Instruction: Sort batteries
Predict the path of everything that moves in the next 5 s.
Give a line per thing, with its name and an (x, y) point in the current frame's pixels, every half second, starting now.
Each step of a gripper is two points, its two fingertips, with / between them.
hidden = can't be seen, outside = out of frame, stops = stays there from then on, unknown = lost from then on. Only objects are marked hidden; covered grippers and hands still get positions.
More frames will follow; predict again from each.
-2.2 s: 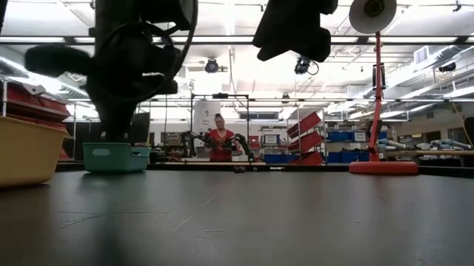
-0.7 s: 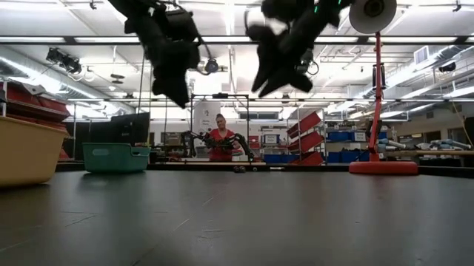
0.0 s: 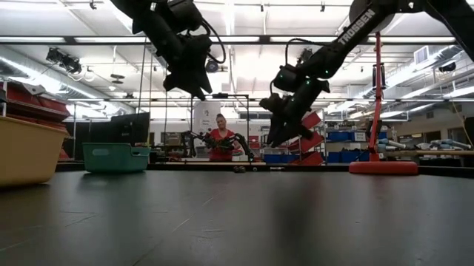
robot's right gripper: (267, 143)/(272, 146) (271, 142)/(275, 144) (275, 148)/(279, 147) (281, 149)/(284, 148) (282, 167)/(283, 165) (272, 161)/(275, 159) (272, 170)/(276, 169) (275, 169)/(279, 168) (273, 146)/(277, 147) (281, 170)/(285, 170) (286, 174)/(286, 174)

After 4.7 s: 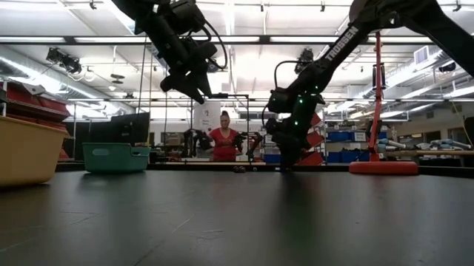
black and silver battery: (283, 169) (284, 169) (263, 113) (246, 68) (239, 61) (219, 70) (139, 109) hidden hidden hidden hidden
robot's left gripper: (203, 102)/(211, 97) (203, 102)/(211, 97) (215, 94)/(221, 85) (239, 62)/(245, 52) (238, 62)/(244, 54) (230, 69)/(231, 67) (138, 117)/(139, 116) (110, 153)/(116, 153) (159, 116)/(166, 113) (180, 106)/(188, 100) (182, 105)/(189, 99)
robot's right gripper: (284, 173)/(288, 173) (285, 170)/(285, 170) (265, 125)/(266, 125) (246, 67)/(246, 68) (238, 57)/(239, 58) (238, 53)/(239, 59) (236, 51)/(240, 58) (240, 59)/(244, 65) (239, 81)/(243, 86) (243, 145)/(250, 148) (250, 157)/(258, 159)

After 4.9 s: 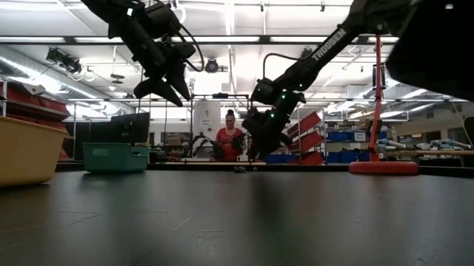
black and silver battery: (255, 169) (258, 168) (264, 169) (257, 170) (254, 172) (264, 173) (277, 173) stops
robot's left gripper: (182, 105)/(189, 99) (182, 105)/(189, 99) (182, 105)/(189, 99) (192, 97)/(198, 88) (192, 97)/(199, 88) (188, 97)/(193, 87) (178, 88)/(184, 79) (170, 76)/(176, 68) (174, 73)/(180, 65) stops
robot's right gripper: (251, 156)/(259, 158) (250, 167)/(258, 169) (261, 170)/(261, 170) (255, 147)/(255, 147) (262, 148)/(264, 152) (249, 154)/(250, 157) (259, 178)/(259, 179) (256, 168)/(256, 168) (279, 147)/(277, 149) (285, 168)/(278, 167) (290, 182)/(286, 181)

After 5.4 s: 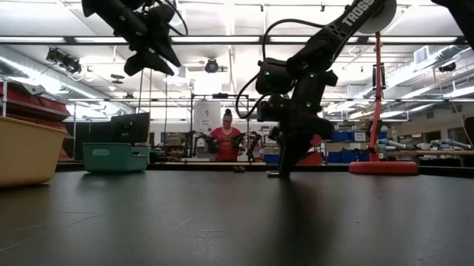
black and silver battery: (278, 174) (254, 141) (230, 107) (206, 74) (206, 75) (197, 83) (157, 109) (104, 138) hidden hidden hidden
robot's left gripper: (174, 74)/(180, 66) (172, 84)/(176, 74) (190, 80)/(195, 68) (201, 72)/(205, 60) (206, 77)/(210, 67) (205, 78)/(206, 76) (144, 112)/(146, 110) (101, 142)/(105, 142) (121, 121)/(130, 120) (147, 104)/(155, 100) (163, 102)/(171, 97)
robot's right gripper: (283, 178)/(282, 178) (259, 152)/(259, 152) (214, 81)/(214, 82) (209, 75)/(209, 76) (206, 72)/(207, 73) (207, 73)/(209, 76) (223, 86)/(225, 90) (219, 86)/(222, 89) (227, 92)/(231, 96) (246, 127)/(252, 131) (243, 155)/(251, 158)

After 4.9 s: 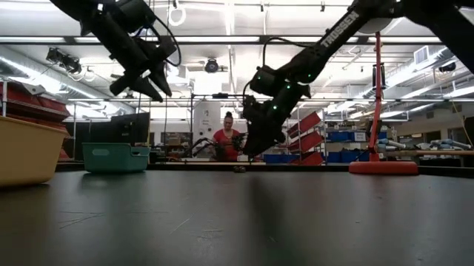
dark cylindrical battery: (242, 169) (247, 169) (251, 169) (257, 170) (261, 162) (235, 116) (200, 62) (197, 64) (195, 65) hidden hidden
robot's left gripper: (163, 100)/(171, 95) (164, 103)/(172, 97) (164, 103)/(172, 97) (164, 103)/(172, 97) (166, 102)/(174, 95) (181, 88)/(187, 79) (200, 60)/(205, 44) (201, 62)/(206, 51) (195, 70)/(196, 67) (106, 73)/(107, 68) (33, 93)/(34, 86)
robot's right gripper: (244, 152)/(252, 155) (237, 161)/(246, 163) (247, 166)/(255, 168) (257, 169)/(261, 170) (265, 166)/(266, 167) (233, 114)/(234, 115) (203, 61)/(204, 63) (197, 52)/(199, 55) (199, 56)/(204, 64) (214, 77)/(223, 86) (216, 78)/(224, 85)

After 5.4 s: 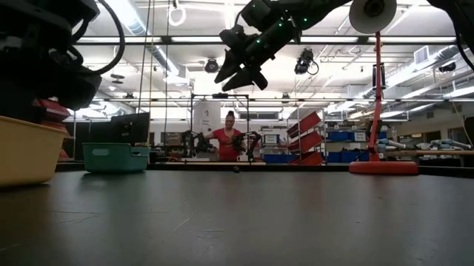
robot's left gripper: (1, 142)/(6, 126) (48, 95)/(50, 72) (86, 124)/(95, 114) (111, 110)/(121, 102) (125, 87)/(135, 80) (128, 85)/(138, 77) (145, 79)/(154, 71) (152, 77)/(161, 68) (197, 105)/(201, 99) (225, 141)/(228, 139) (231, 156)/(232, 154)
robot's right gripper: (216, 81)/(223, 89) (219, 113)/(228, 119) (231, 154)/(241, 158) (228, 161)/(238, 165) (234, 165)/(236, 165) (243, 155)/(248, 156) (235, 150)/(241, 153) (228, 150)/(236, 154) (245, 95)/(250, 99) (249, 52)/(253, 58) (251, 50)/(257, 57)

